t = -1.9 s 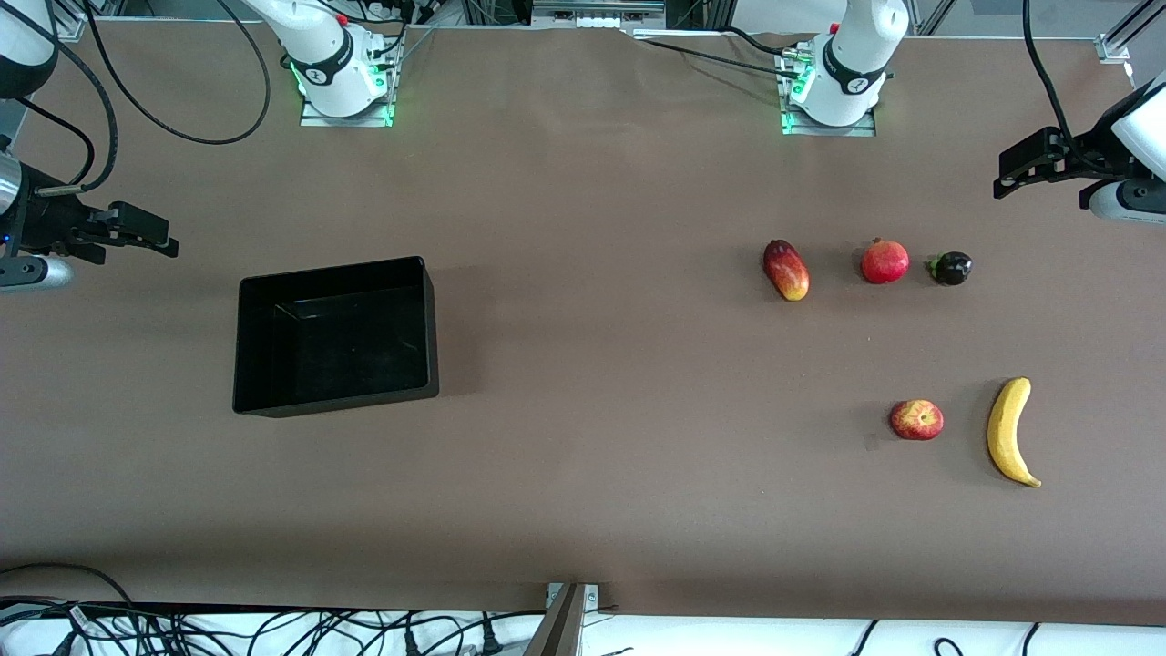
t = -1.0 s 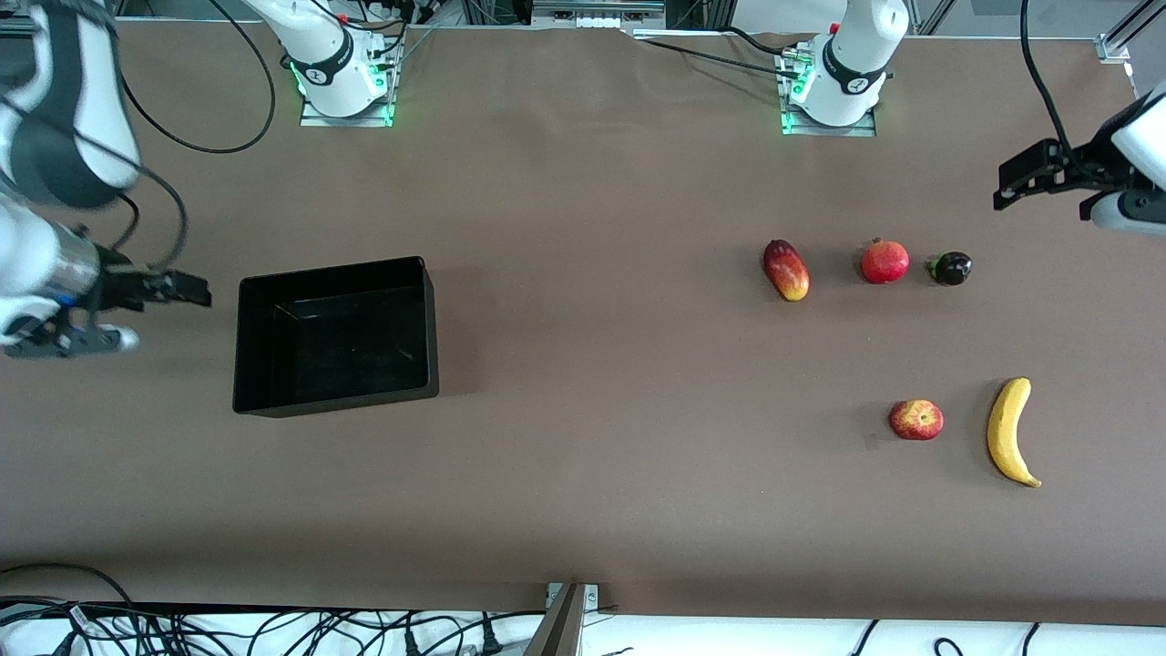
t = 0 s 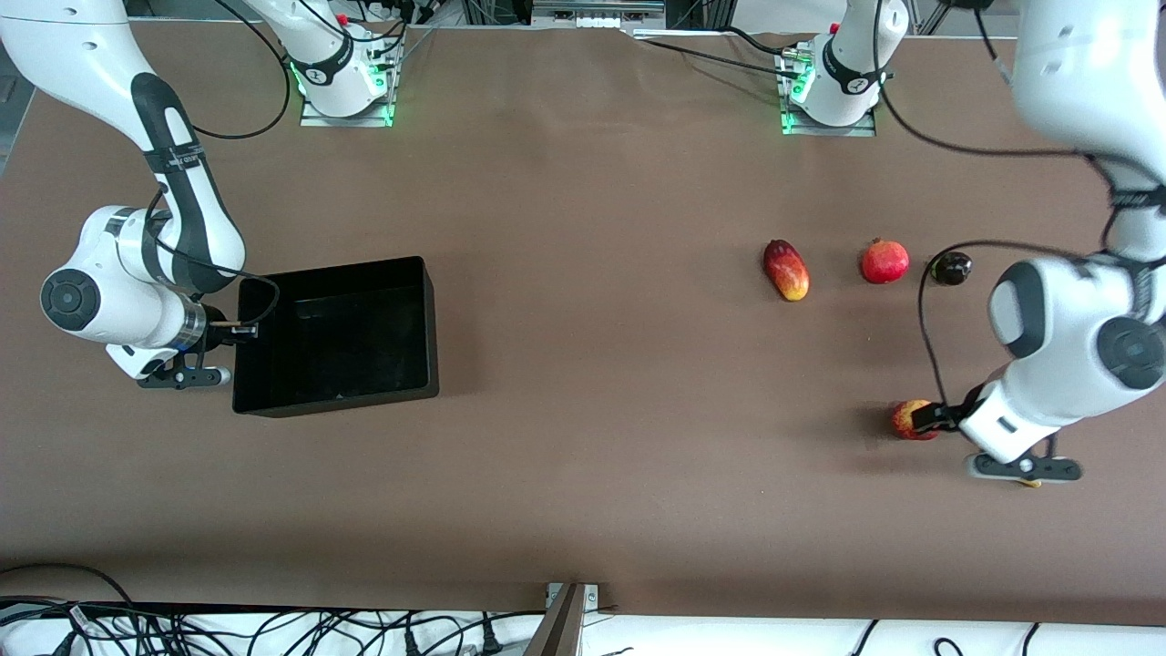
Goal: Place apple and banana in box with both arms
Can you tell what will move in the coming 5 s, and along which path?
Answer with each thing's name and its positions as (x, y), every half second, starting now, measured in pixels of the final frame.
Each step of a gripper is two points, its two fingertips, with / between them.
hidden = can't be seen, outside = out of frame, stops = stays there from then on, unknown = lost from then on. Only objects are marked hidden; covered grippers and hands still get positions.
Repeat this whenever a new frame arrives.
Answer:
black box: (335, 337) (345, 340) (421, 350) (552, 330) (610, 324) (668, 318) stops
red-yellow apple: (916, 419) (916, 419) (916, 420) (909, 413) (886, 378) (862, 344) hidden hidden hidden hidden (654, 302)
robot's left gripper: (922, 430)/(980, 432) (909, 441)/(963, 443) (902, 430)/(954, 431) (889, 426)/(936, 427) (887, 423)/(925, 424) (844, 351)/(888, 349) (714, 317)/(755, 311) (640, 307)/(677, 299) (633, 307)/(669, 300) stops
robot's right gripper: (228, 340)/(264, 339) (252, 343)/(254, 343) (324, 352)/(327, 352) (474, 317)/(477, 317) (566, 307)/(568, 307) (581, 307)/(590, 307) (523, 324)/(570, 326) (318, 320)/(379, 324) (194, 242)/(257, 243) (103, 209)/(169, 206) (94, 218)/(166, 215)

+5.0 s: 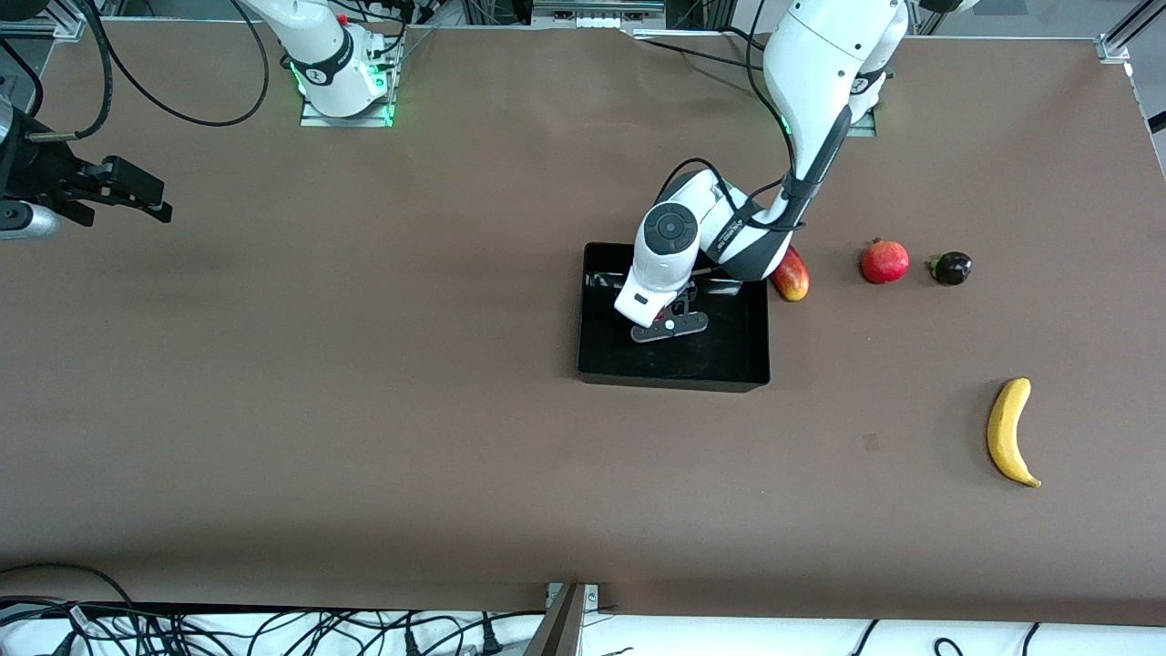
yellow banana: (1008, 432) (1008, 432) (1008, 432) (1008, 432) (1008, 432) (1009, 433) (1002, 412) (853, 343) (805, 334) (757, 324) (712, 316)
robot's left gripper: (631, 315)/(670, 307) (657, 322)/(706, 307) (855, 355)/(913, 353) (971, 400)/(1028, 417) (981, 416)/(1033, 440) (984, 425)/(1017, 441) (986, 403)/(1006, 410) (818, 355)/(839, 354) (743, 341)/(762, 340) (697, 327)/(716, 328) (690, 324)/(708, 325)

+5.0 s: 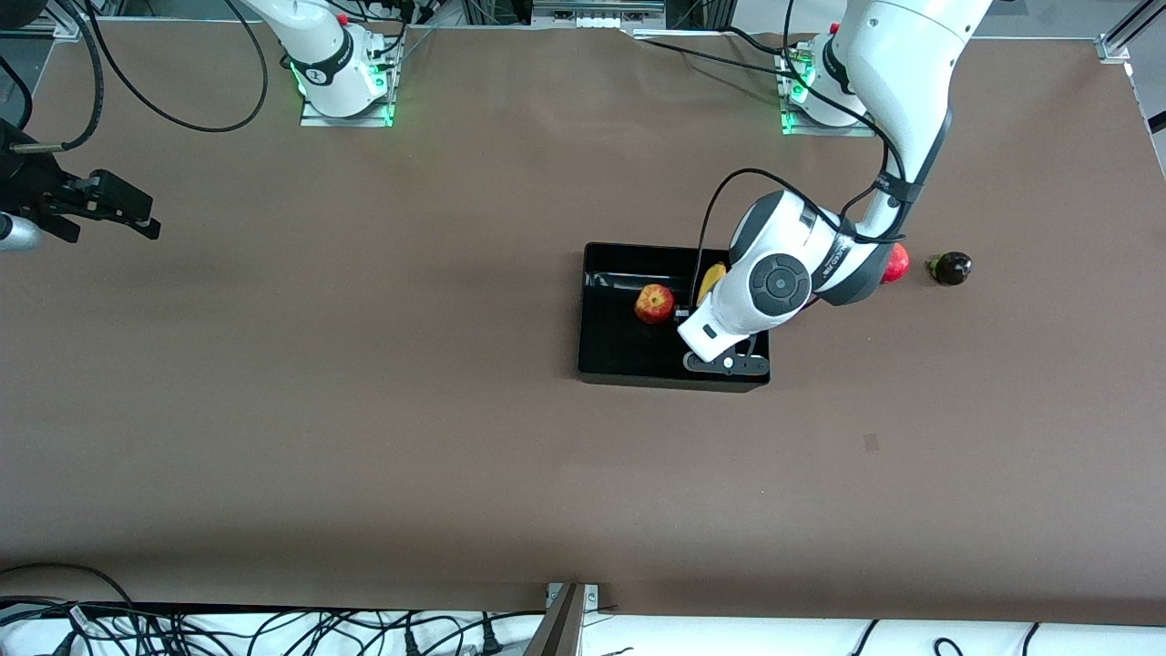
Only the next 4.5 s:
yellow banana: (712, 315) (712, 327) (712, 334) stops
robot's left gripper: (690, 324)/(708, 325) (690, 332)/(707, 334) (696, 338)/(714, 339) (694, 342)/(712, 344) (691, 333)/(738, 336) (673, 330)/(725, 324) (670, 335)/(721, 327) (776, 307)/(839, 298) (940, 249)/(1017, 246) (1025, 195)/(1109, 192)

